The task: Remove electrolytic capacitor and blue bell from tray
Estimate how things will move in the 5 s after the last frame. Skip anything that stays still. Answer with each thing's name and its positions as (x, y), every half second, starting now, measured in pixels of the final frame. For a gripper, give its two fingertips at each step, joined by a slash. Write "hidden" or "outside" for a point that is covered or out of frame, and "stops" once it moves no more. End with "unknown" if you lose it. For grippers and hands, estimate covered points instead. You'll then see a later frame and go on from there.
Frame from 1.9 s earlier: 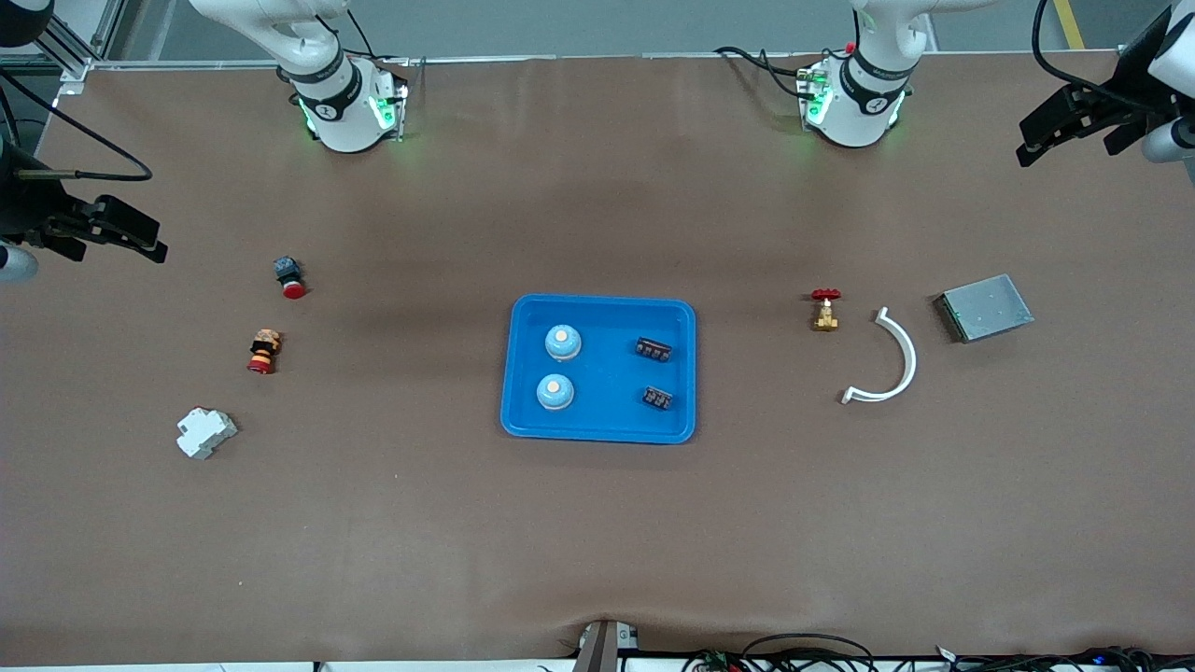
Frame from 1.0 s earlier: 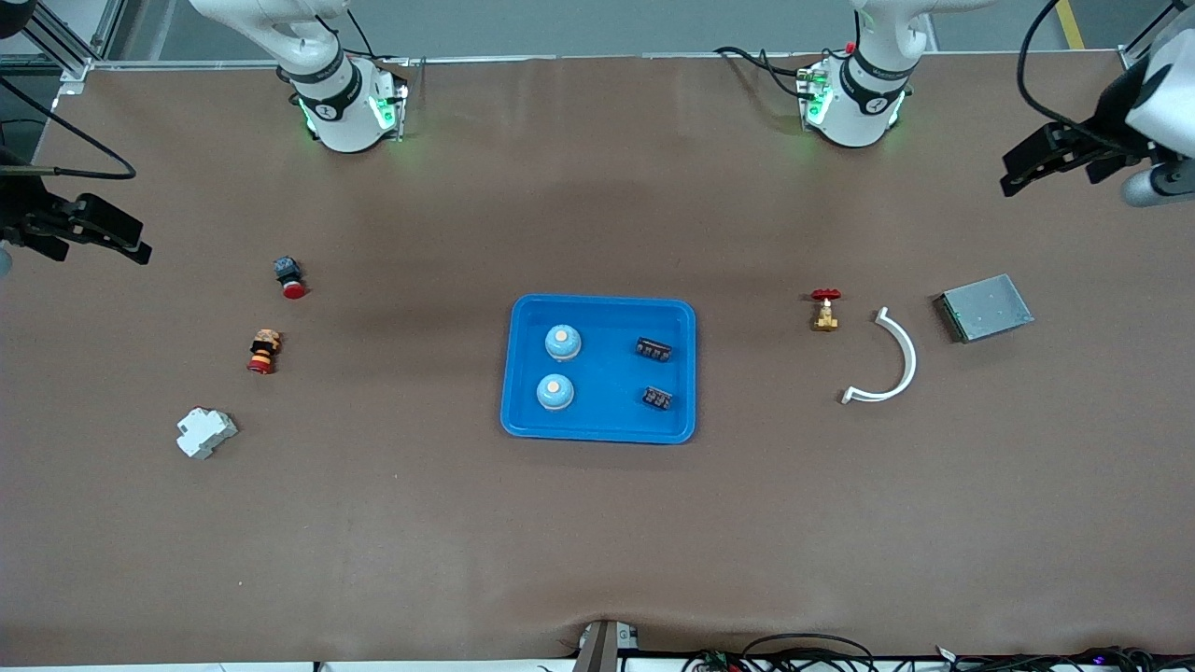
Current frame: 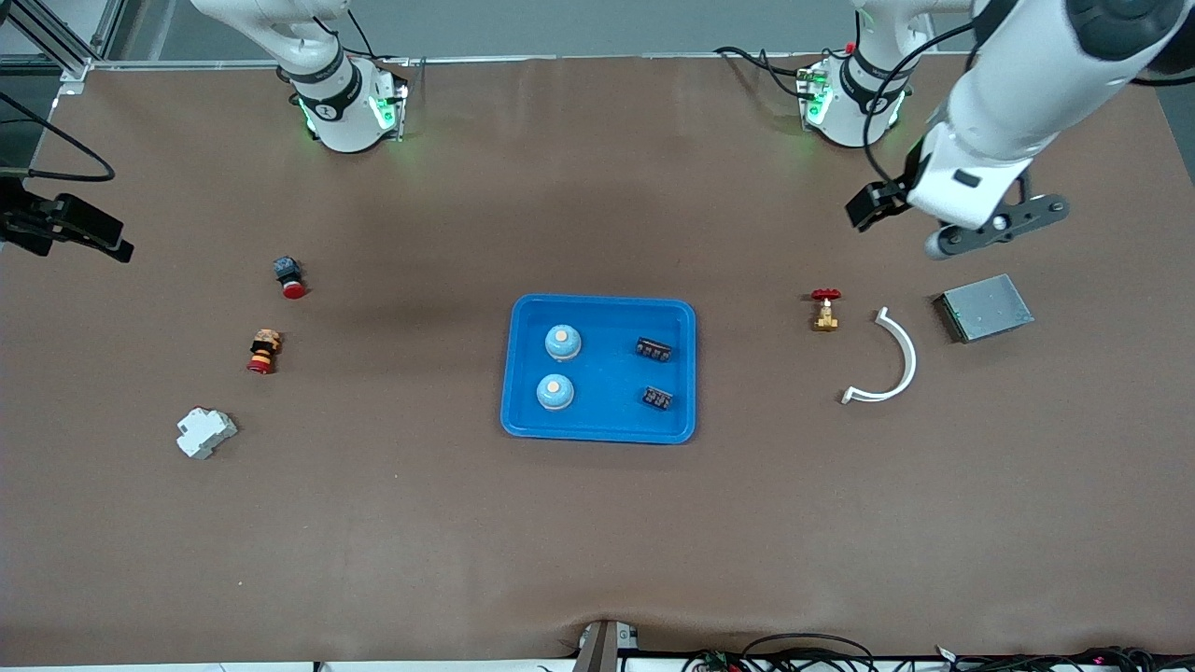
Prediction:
blue bell: (562, 342) (562, 342) (562, 342) (562, 342) (562, 342) (562, 342) (562, 344) (562, 345) (565, 346) (559, 354) (503, 361)
black electrolytic capacitor: (652, 349) (652, 349) (652, 349) (652, 349) (652, 349) (652, 349) (652, 350) (655, 362) (677, 384) (737, 397) (780, 400)
robot's left gripper: (861, 226)/(928, 204) (768, 286)/(818, 256) (708, 330)/(740, 288) (688, 349)/(708, 304) (667, 357)/(678, 312) (647, 355)/(655, 313) (648, 350)/(652, 327) (650, 369)/(654, 353) (676, 394)/(683, 378) (728, 402)/(734, 384) (777, 402)/(785, 384)
robot's right gripper: (55, 250)/(130, 256) (162, 259)/(229, 271) (312, 284)/(369, 300) (445, 291)/(493, 310) (502, 307)/(546, 329) (524, 326)/(565, 349) (534, 329)/(574, 352) (538, 329)/(578, 352) (551, 333)/(578, 348) (555, 339)/(583, 353) (491, 355)/(523, 365)

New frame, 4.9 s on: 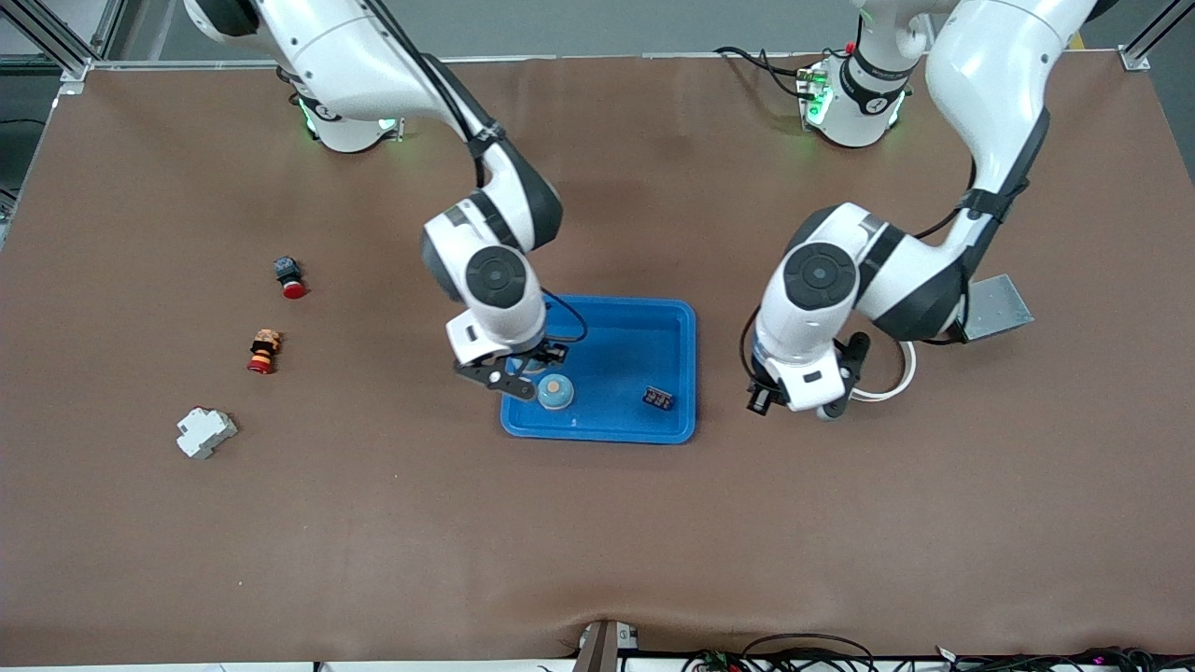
blue bell: (528, 362) (436, 357) (359, 354) (326, 353) (326, 355) stops
black electrolytic capacitor: (764, 399) (825, 402) (880, 403) (914, 406) (924, 413) (923, 421) hidden hidden (922, 424) stops
robot's left gripper: (758, 401)/(766, 383) (824, 399)/(833, 382) (879, 394)/(890, 378) (909, 403)/(921, 389) (921, 413)/(933, 399) (920, 424)/(932, 410) (910, 442)/(939, 404) (843, 440)/(866, 394) (735, 416)/(756, 370) (667, 405)/(684, 360) (649, 406)/(662, 372)
robot's right gripper: (515, 349)/(547, 360) (413, 358)/(448, 362) (335, 353)/(370, 351) (306, 356)/(338, 351) (306, 358)/(338, 353) (316, 361)/(346, 357) (316, 363)/(348, 358) (300, 361)/(348, 354) (321, 360)/(372, 361) (432, 338)/(483, 350) (493, 358)/(540, 376)

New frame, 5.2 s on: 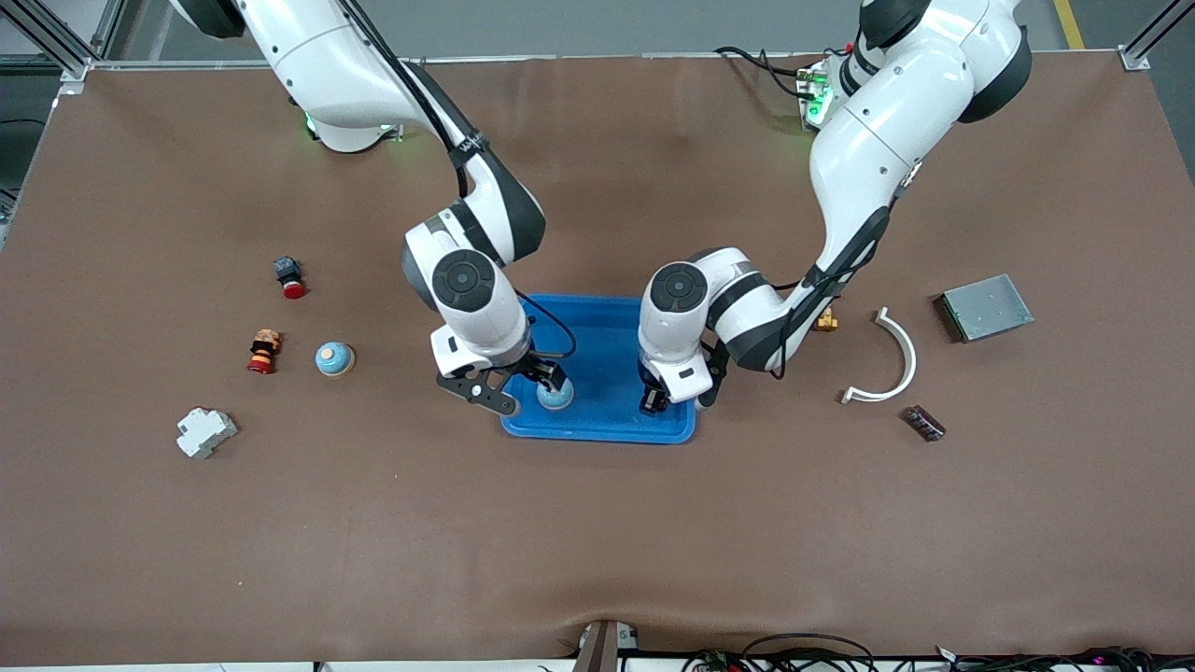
blue bell: (555, 392) (555, 392) (555, 393) (555, 394) (554, 393) (541, 394) (484, 402) (427, 411) (389, 416) (355, 419) (321, 423)
black electrolytic capacitor: (657, 398) (664, 409) (769, 393) (864, 374) (865, 354) (874, 357) hidden hidden hidden hidden (855, 349)
robot's left gripper: (650, 410)/(660, 382) (659, 419)/(665, 403) (762, 403)/(770, 385) (858, 360)/(867, 342) (864, 341)/(873, 325) (870, 348)/(879, 334) (854, 356)/(864, 340) (843, 405)/(871, 363) (857, 430)/(901, 395) (844, 428)/(894, 400) (901, 389)/(960, 359)
robot's right gripper: (503, 366)/(549, 385) (522, 376)/(566, 397) (529, 381)/(572, 401) (532, 382)/(571, 400) (540, 387)/(569, 400) (534, 379)/(564, 393) (487, 389)/(521, 399) (411, 408)/(447, 411) (351, 422)/(386, 420) (317, 427)/(351, 422) (295, 429)/(329, 422)

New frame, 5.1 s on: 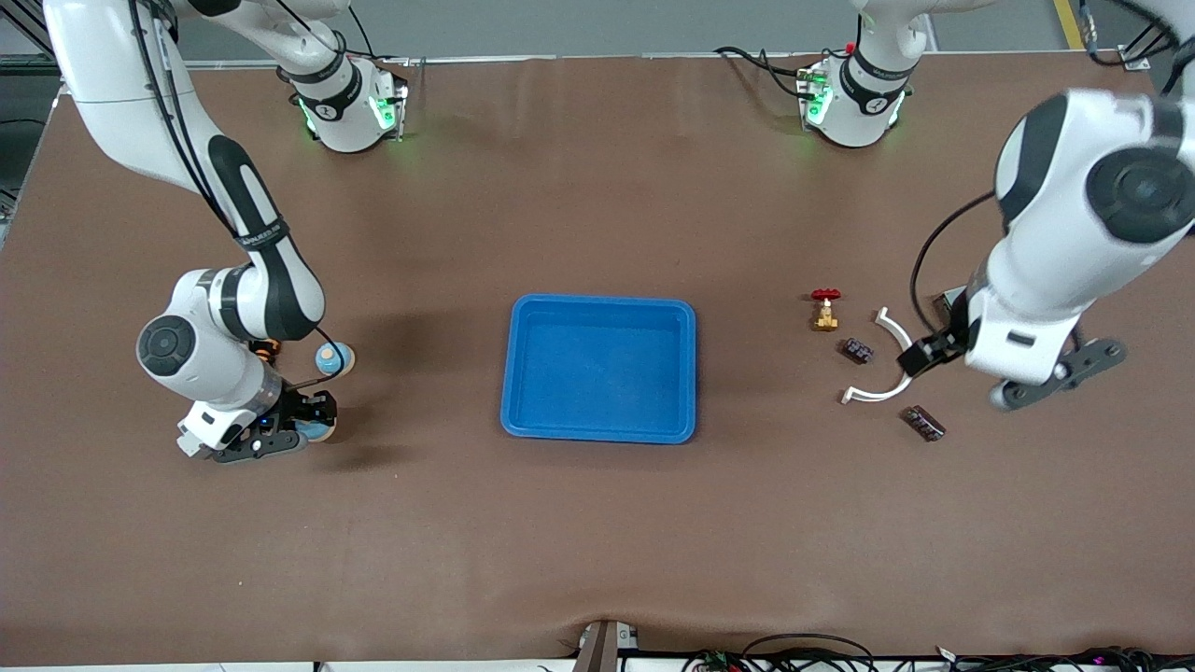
robot's left gripper: (912, 374)/(973, 345) (1003, 276)/(1078, 259) (1055, 226)/(1136, 213) (1072, 199)/(1155, 186) (1054, 193)/(1138, 182) (1056, 190)/(1141, 179) (1053, 190)/(1138, 179) (1049, 192)/(1133, 182) (1050, 193)/(1134, 183) (1043, 192)/(1126, 184) (1040, 199)/(1122, 190)
robot's right gripper: (296, 429)/(329, 422) (296, 427)/(328, 419) (301, 431)/(332, 423) (295, 432)/(326, 424) (294, 433)/(325, 425) (283, 434)/(331, 421) (260, 421)/(310, 407) (220, 377)/(275, 369) (159, 329)/(222, 321) (109, 301)/(180, 297) (76, 291)/(148, 290)

